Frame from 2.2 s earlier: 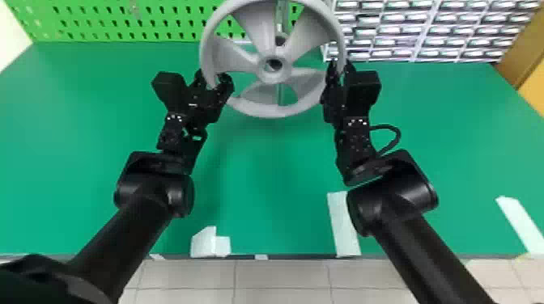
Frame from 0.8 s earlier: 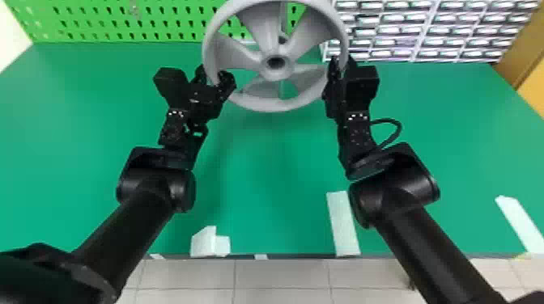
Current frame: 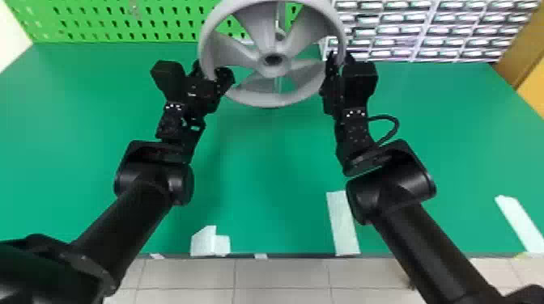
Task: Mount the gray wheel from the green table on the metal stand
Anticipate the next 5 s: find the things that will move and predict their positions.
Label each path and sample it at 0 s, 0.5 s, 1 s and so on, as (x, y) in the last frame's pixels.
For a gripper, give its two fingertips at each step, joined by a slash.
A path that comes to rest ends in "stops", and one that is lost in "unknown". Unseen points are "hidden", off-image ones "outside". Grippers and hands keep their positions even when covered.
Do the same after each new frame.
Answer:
robot's left gripper: (203, 46)/(215, 48) (203, 50)/(215, 51) (207, 58)/(219, 60) (209, 57)/(221, 60) (209, 58)/(221, 60) (211, 56)/(223, 58) (211, 56)/(223, 59) (209, 57)/(221, 59) (208, 57)/(220, 59) (206, 52)/(218, 55) (201, 50)/(214, 53)
robot's right gripper: (348, 43)/(354, 43) (350, 48)/(357, 47) (351, 56)/(357, 55) (349, 56)/(355, 56) (346, 56)/(352, 56) (346, 57)/(352, 56) (346, 57)/(352, 56) (346, 58)/(352, 57) (345, 58)/(352, 57) (346, 53)/(353, 53) (346, 49)/(353, 48)

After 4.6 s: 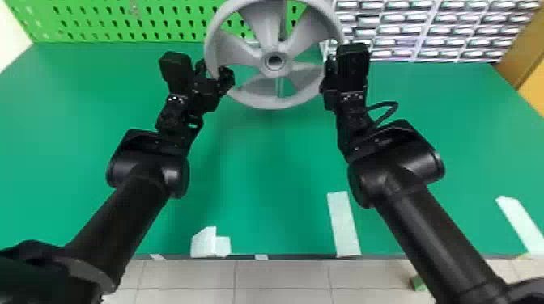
robot's left gripper: (205, 51)/(218, 54) (200, 50)/(214, 52) (200, 46)/(213, 48) (199, 43)/(213, 45) (196, 47)/(215, 50) (198, 48)/(219, 51) (195, 50)/(221, 53) (202, 51)/(228, 55) (204, 52)/(231, 56) (207, 56)/(236, 60) (208, 56)/(239, 61)
robot's right gripper: (346, 52)/(352, 51) (346, 49)/(352, 48) (343, 50)/(350, 49) (341, 49)/(348, 48) (341, 51)/(348, 50) (337, 51)/(348, 49) (334, 50)/(349, 48) (329, 50)/(350, 47) (326, 51)/(354, 47) (323, 53)/(355, 48) (322, 54)/(357, 49)

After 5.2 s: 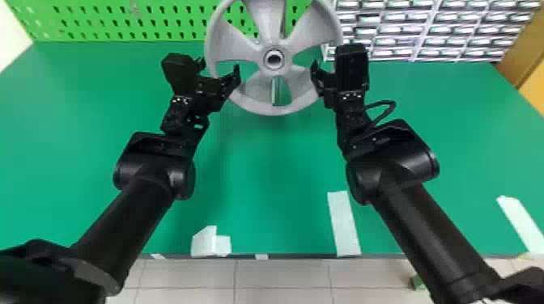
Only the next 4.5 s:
robot's left gripper: (207, 55)/(239, 61) (205, 55)/(237, 61) (197, 58)/(230, 64) (177, 70)/(211, 74) (154, 79)/(189, 81) (149, 87)/(183, 89) (146, 92)/(179, 94) (141, 90)/(175, 92) stops
robot's right gripper: (323, 54)/(358, 49) (325, 51)/(362, 47) (326, 51)/(366, 48) (333, 60)/(372, 59) (336, 72)/(374, 70) (338, 83)/(375, 80) (339, 90)/(375, 86) (340, 91)/(376, 88) stops

